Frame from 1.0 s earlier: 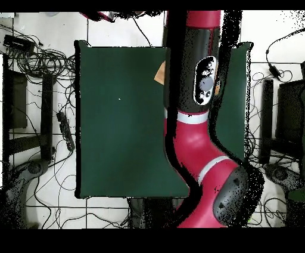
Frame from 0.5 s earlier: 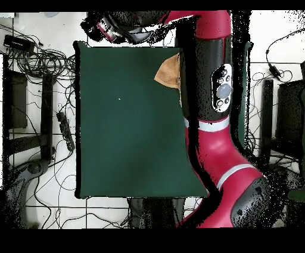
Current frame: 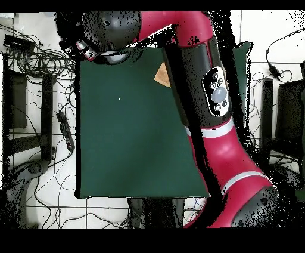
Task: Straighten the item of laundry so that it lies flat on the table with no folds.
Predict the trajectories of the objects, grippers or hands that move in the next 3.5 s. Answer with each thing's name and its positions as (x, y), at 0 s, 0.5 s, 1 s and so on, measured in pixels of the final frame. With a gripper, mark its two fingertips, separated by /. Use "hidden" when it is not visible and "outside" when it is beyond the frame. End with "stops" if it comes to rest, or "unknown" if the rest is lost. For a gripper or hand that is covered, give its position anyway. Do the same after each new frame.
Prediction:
gripper: (86, 48)/(97, 39) (75, 52)/(89, 45) (75, 53)/(90, 48) (85, 55)/(99, 51) (102, 51)/(115, 48) (115, 56)/(127, 55) (117, 65)/(127, 65) (117, 72)/(126, 72)

